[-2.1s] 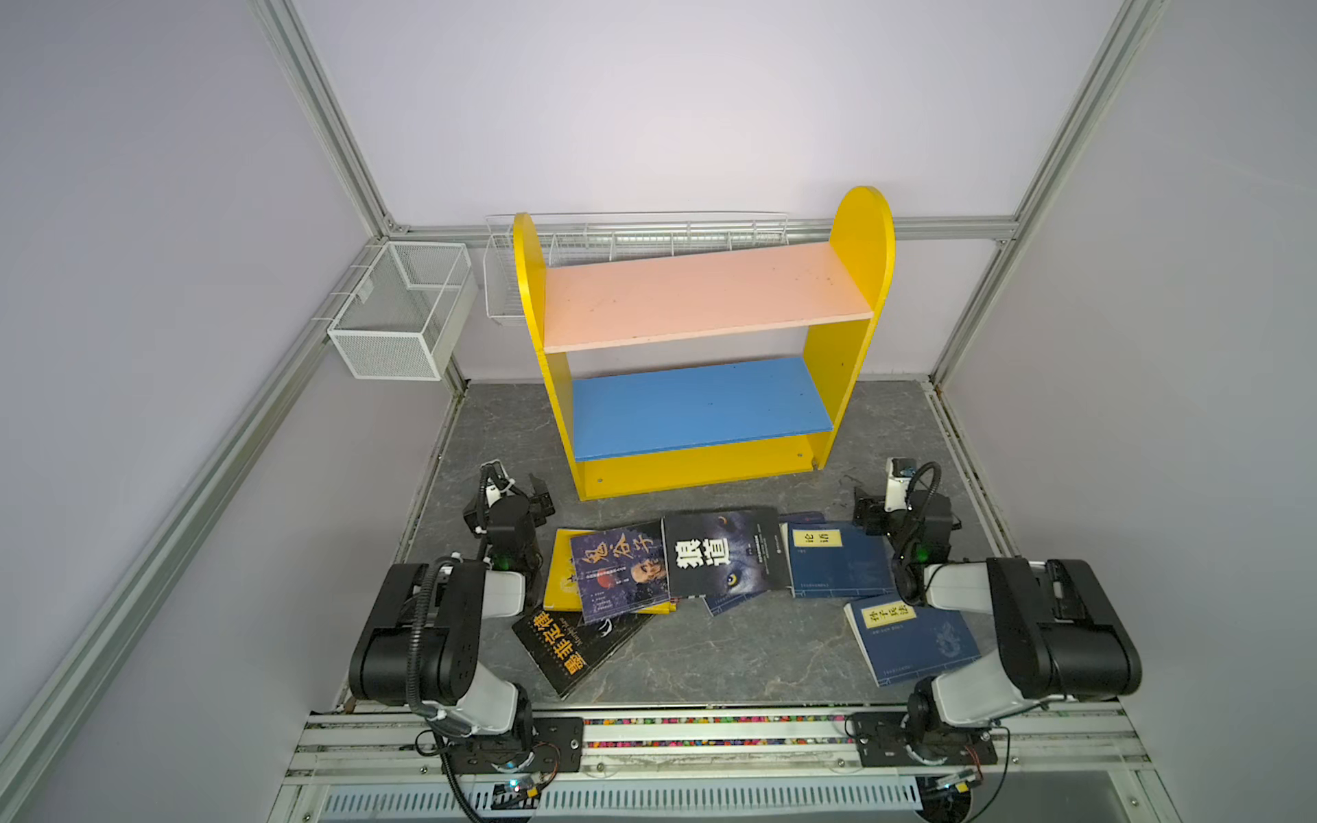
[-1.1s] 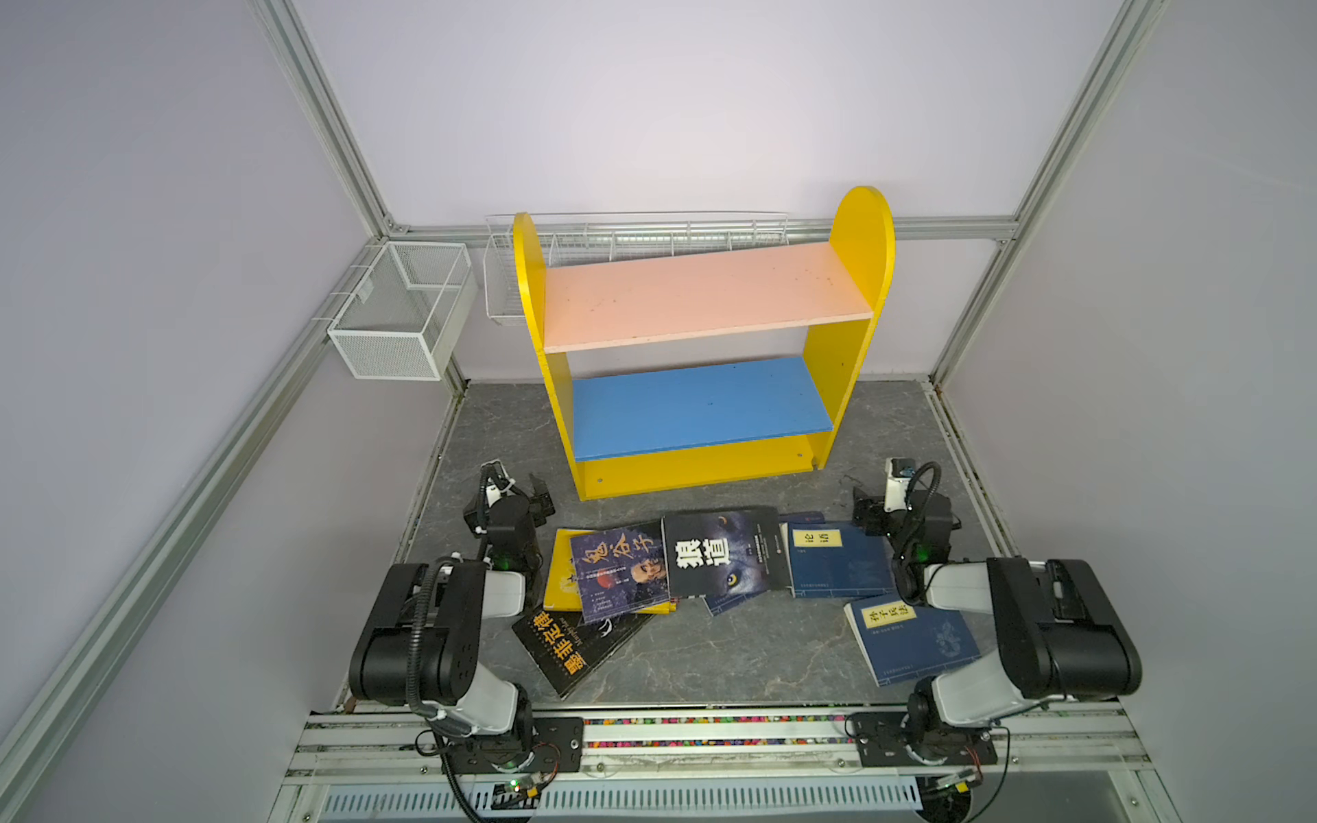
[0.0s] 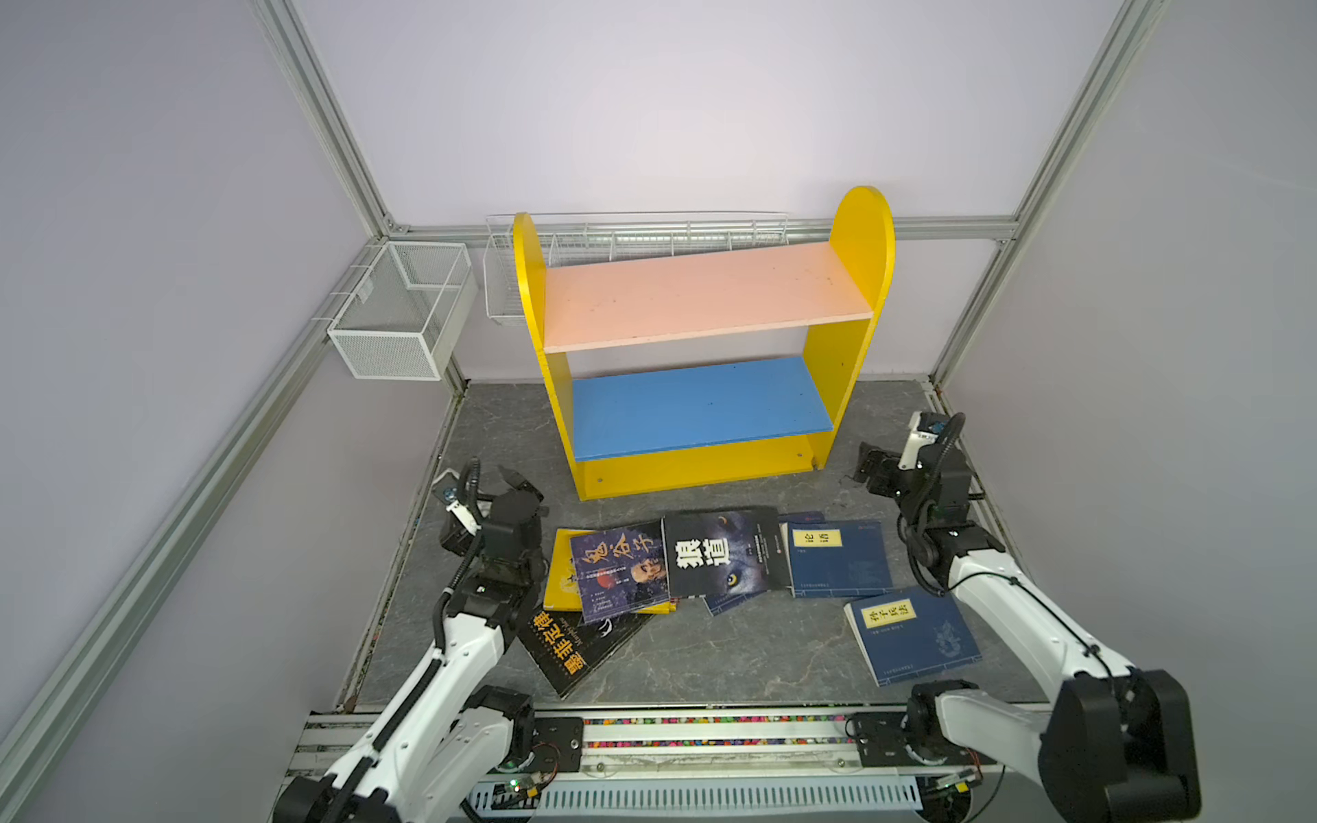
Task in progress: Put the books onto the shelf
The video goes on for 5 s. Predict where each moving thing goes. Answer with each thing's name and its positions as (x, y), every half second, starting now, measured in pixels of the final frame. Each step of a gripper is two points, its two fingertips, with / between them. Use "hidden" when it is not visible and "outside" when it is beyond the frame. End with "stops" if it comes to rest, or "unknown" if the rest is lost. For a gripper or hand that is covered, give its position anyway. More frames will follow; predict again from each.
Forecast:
black wolf-cover book: (724, 551) (724, 551) (724, 551) (726, 547) (730, 538) (727, 533) (723, 511) (710, 424) (643, 408) (630, 413) (630, 418)
robot's left gripper: (453, 513)/(501, 471) (602, 537)/(653, 519) (652, 547)/(699, 545) (663, 547)/(686, 545) (662, 549)/(687, 547) (663, 551)/(689, 550) (594, 551)/(632, 530) (528, 603)/(556, 567) (523, 612)/(553, 575) (532, 606)/(565, 572) (546, 591)/(581, 561)
robot's right gripper: (861, 445)/(909, 456) (768, 536)/(805, 535) (753, 563)/(782, 565) (749, 557)/(770, 559) (752, 529)/(769, 530) (758, 525)/(765, 526) (770, 509)/(774, 510) (757, 427)/(760, 429) (684, 400)/(686, 402) (666, 409)/(675, 414) (681, 411)/(720, 417)

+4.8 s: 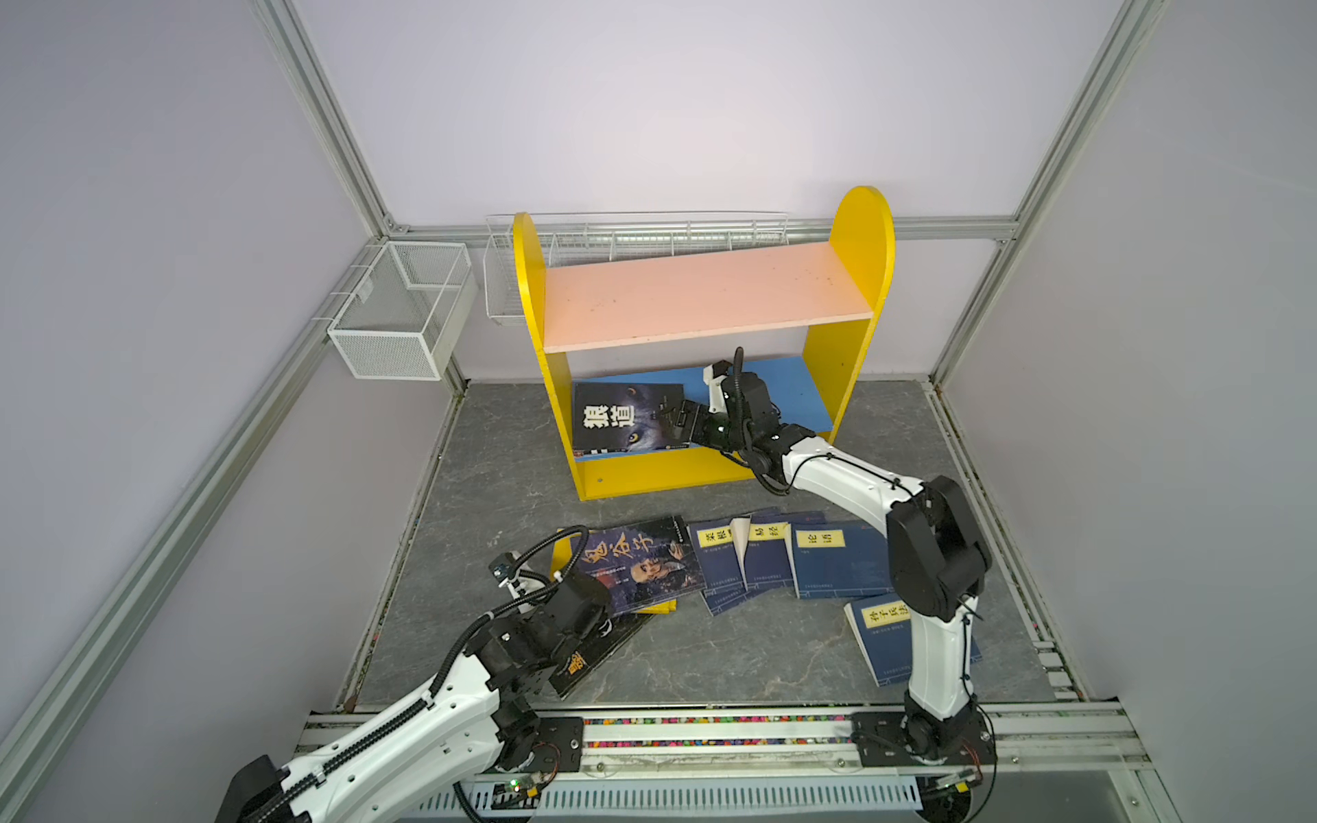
purple portrait-cover book: (632, 566) (632, 566) (632, 566) (635, 562) (632, 553) (632, 549) (638, 553) (636, 552) (636, 548) (642, 533) (670, 473)
robot's left gripper: (540, 600)/(575, 568) (555, 588)/(590, 560) (563, 590)/(595, 566) (572, 583)/(600, 563) (574, 580)/(602, 562) (578, 580)/(605, 562) (580, 579)/(606, 562) (581, 579)/(607, 562) (582, 575)/(608, 559) (578, 579)/(607, 558) (553, 596)/(585, 567)
robot's right gripper: (660, 414)/(693, 424) (693, 477)/(731, 470) (683, 587)/(708, 573) (676, 574)/(692, 569) (666, 543)/(677, 540) (667, 533)/(679, 532) (689, 535)/(712, 539) (679, 535)/(698, 541) (677, 532)/(686, 535) (682, 525)/(686, 525) (722, 467)/(725, 467)

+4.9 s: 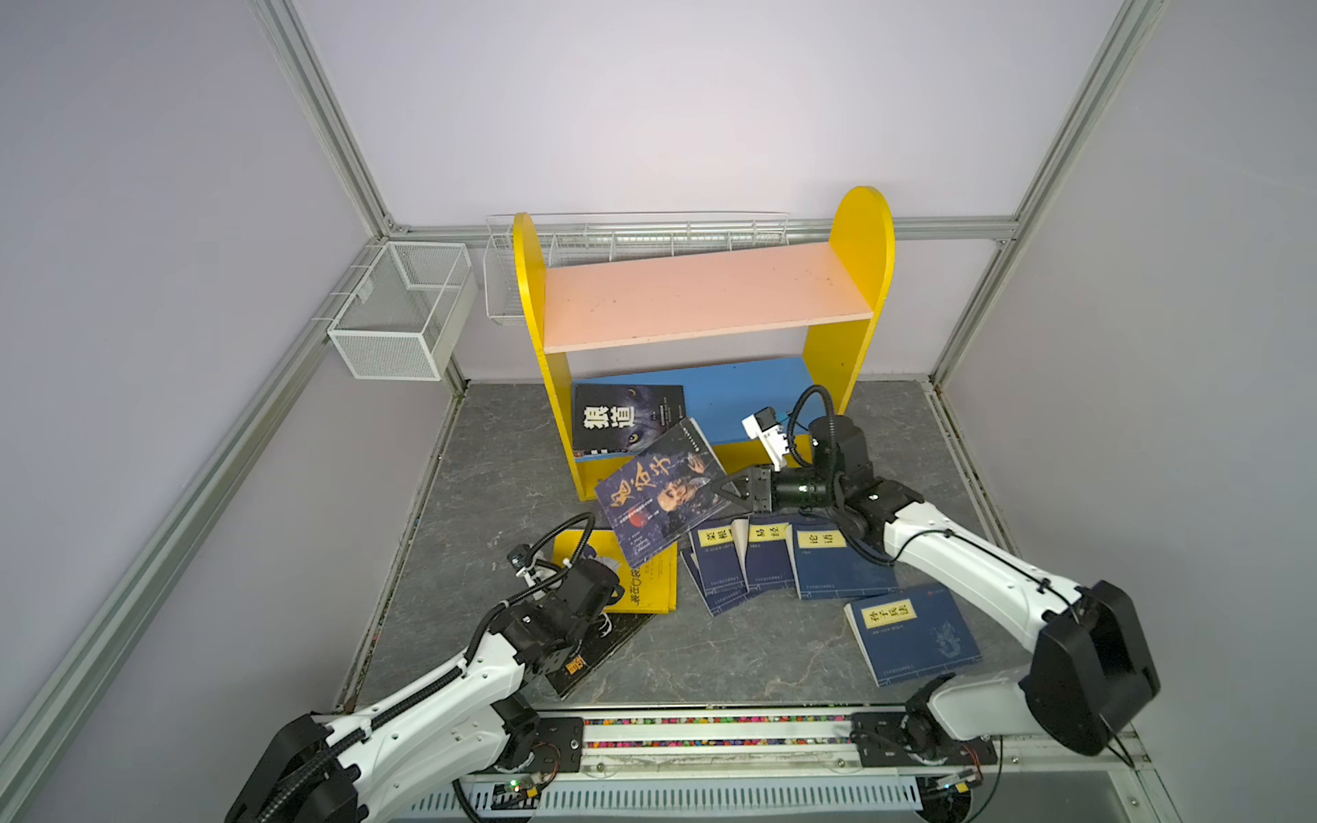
purple portrait-cover book: (669, 492) (673, 399) (643, 403) (628, 414) stops
robot's left gripper: (555, 595)/(587, 566) (554, 594)/(586, 565) (555, 591)/(589, 563) (555, 591)/(590, 562) (556, 590)/(591, 561) (558, 589)/(592, 561) (557, 589)/(592, 561) (557, 589)/(592, 560) (556, 585)/(593, 557) (596, 490)/(600, 487) (596, 469)/(598, 468)
robot's right gripper: (712, 487)/(715, 486) (712, 409)/(715, 411) (670, 411)/(674, 413) (659, 423)/(682, 431) (678, 444)/(714, 434) (670, 455)/(701, 436) (658, 457)/(689, 436) (656, 452)/(687, 436) (658, 450)/(690, 437) (705, 472)/(738, 459) (724, 493)/(757, 481)

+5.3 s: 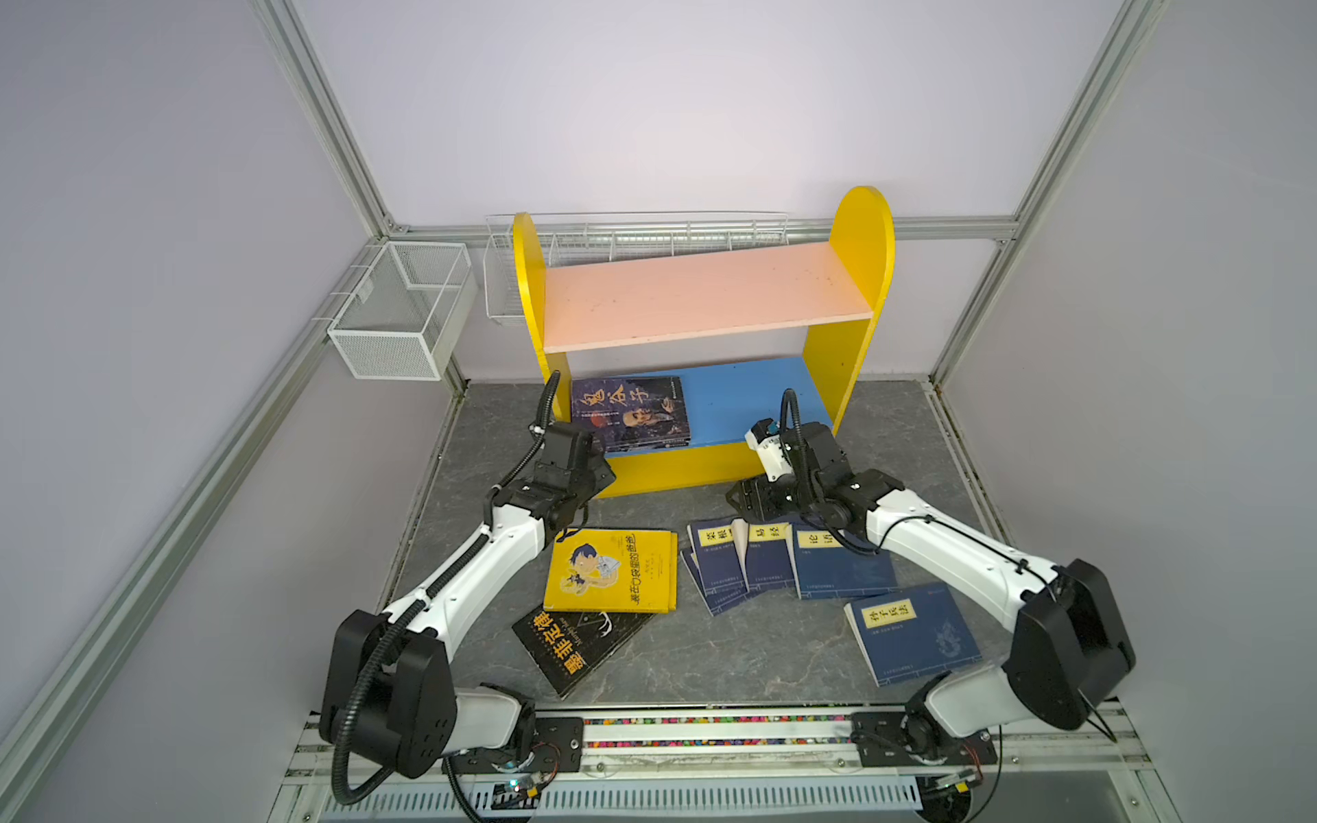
robot's left gripper: (592, 469)/(594, 468) (589, 463)/(591, 462) (591, 464)/(593, 463) (615, 453)/(617, 452) (623, 458)/(625, 457) (613, 444)/(615, 443) (610, 442)/(612, 441) (596, 450)/(598, 449) (553, 566)/(562, 559) (542, 581)/(557, 569) (548, 576)/(561, 565)
robot's right gripper: (727, 497)/(760, 486) (732, 495)/(765, 483) (733, 495)/(766, 484) (740, 493)/(774, 485) (743, 490)/(777, 482) (744, 489)/(778, 481) (744, 490)/(777, 482) (720, 483)/(752, 471) (670, 590)/(693, 568) (656, 591)/(678, 571) (649, 588)/(672, 573)

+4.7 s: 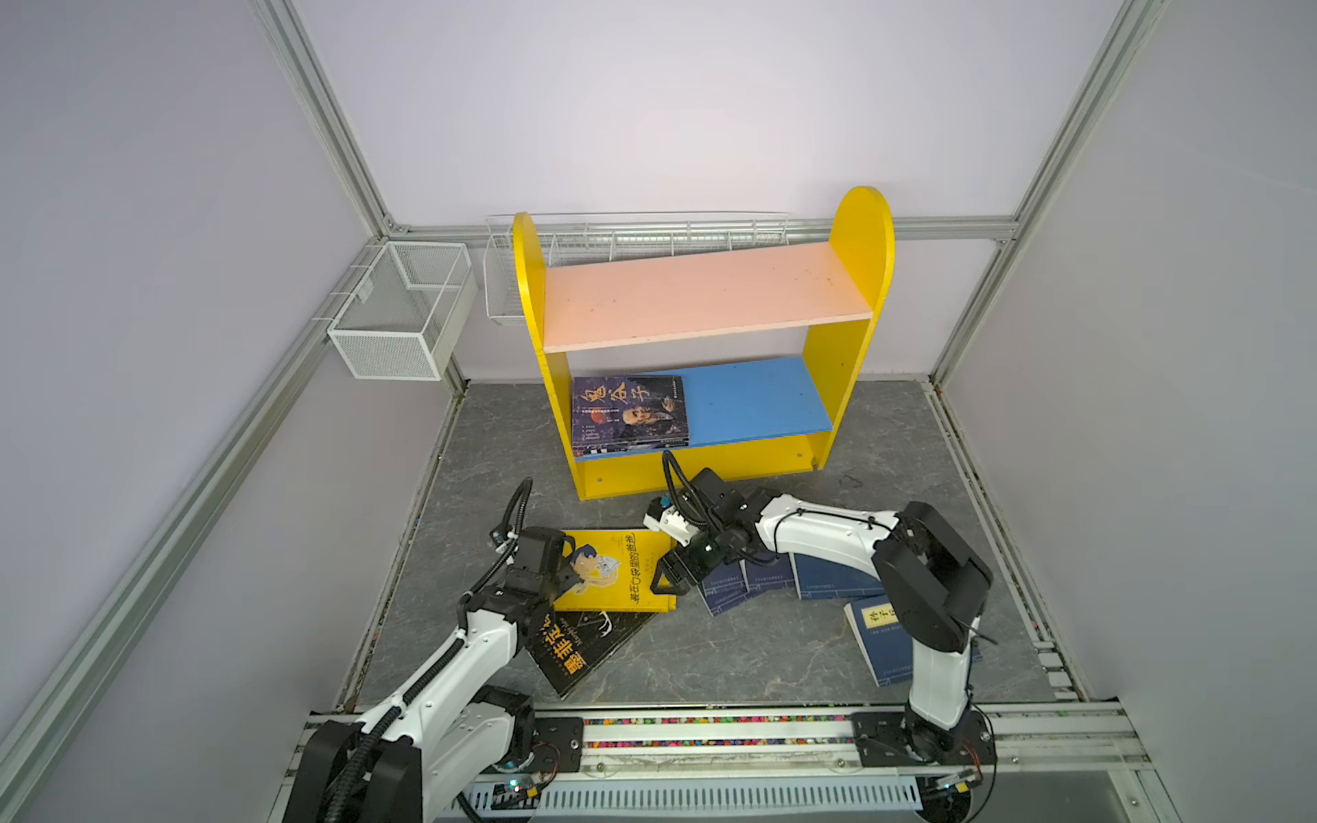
yellow cartoon book: (611, 570) (615, 562) (617, 554) (642, 516) (670, 477) (668, 476) (665, 484) (663, 476) (661, 462) (661, 448) (651, 420)
robot's left gripper: (545, 578)/(559, 566) (553, 573)/(562, 565) (560, 576)/(566, 570) (560, 555)/(576, 539) (591, 519)/(612, 492) (613, 499)/(621, 491) (613, 505)/(617, 502) (608, 482)/(611, 480) (603, 477)/(605, 476) (587, 487)/(598, 478) (534, 570)/(548, 545)
robot's right gripper: (653, 590)/(675, 572) (650, 572)/(673, 563) (649, 552)/(666, 549) (673, 531)/(678, 530) (714, 478)/(717, 478) (710, 476)/(712, 476) (729, 476)/(749, 484) (716, 504)/(728, 510) (709, 484)/(710, 489) (709, 469)/(711, 470) (697, 434)/(699, 435)

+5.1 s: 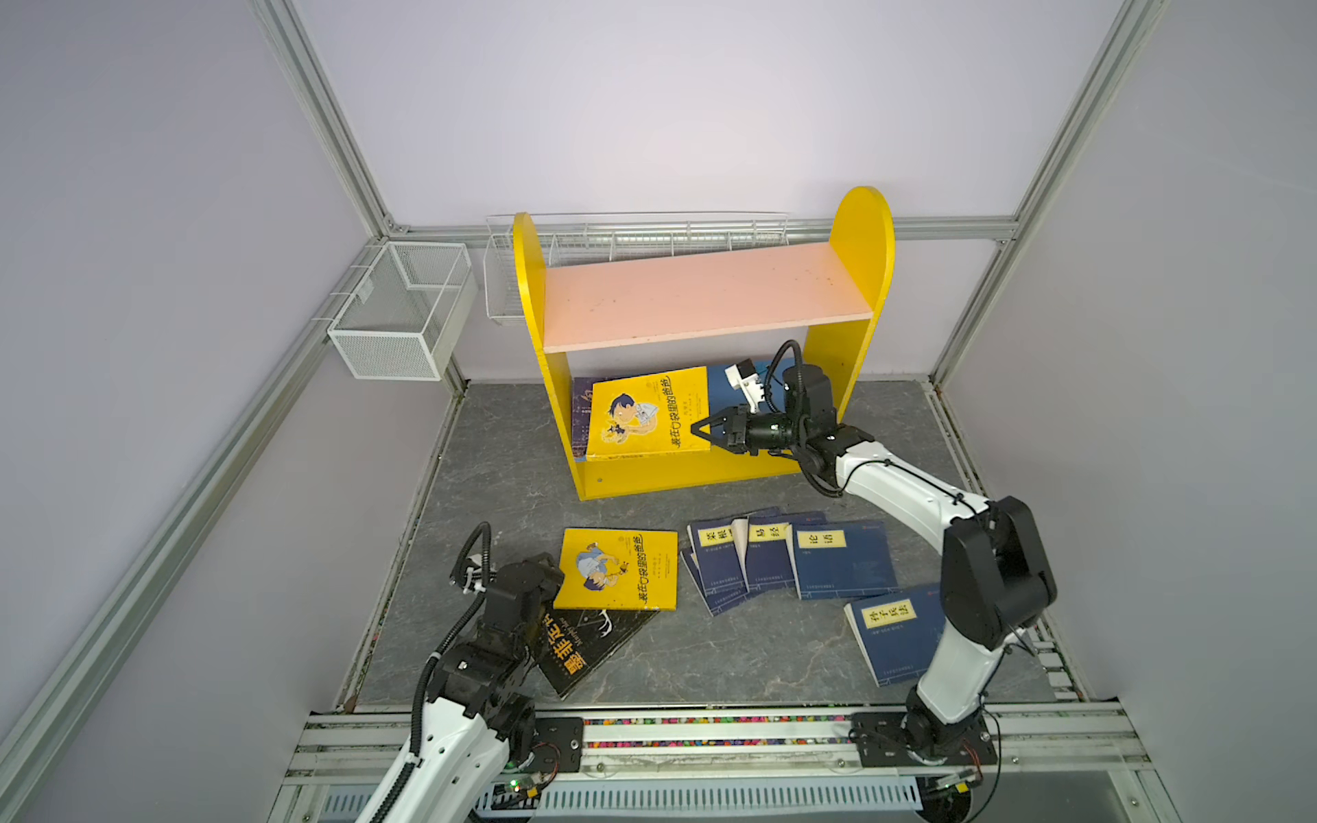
robot's left gripper: (534, 583)/(548, 557) (537, 586)/(551, 559) (539, 583)/(552, 557) (543, 583)/(556, 556) (545, 582)/(559, 556) (549, 581)/(562, 555) (549, 582)/(563, 556) (552, 586)/(570, 562) stops
robot's right gripper: (691, 428)/(694, 430) (676, 411)/(678, 413) (671, 411)/(674, 413) (670, 416)/(691, 422) (679, 427)/(697, 428) (679, 427)/(691, 427) (670, 427)/(689, 426) (701, 451)/(729, 441) (671, 584)/(693, 573) (662, 576)/(683, 573) (661, 569)/(677, 568)

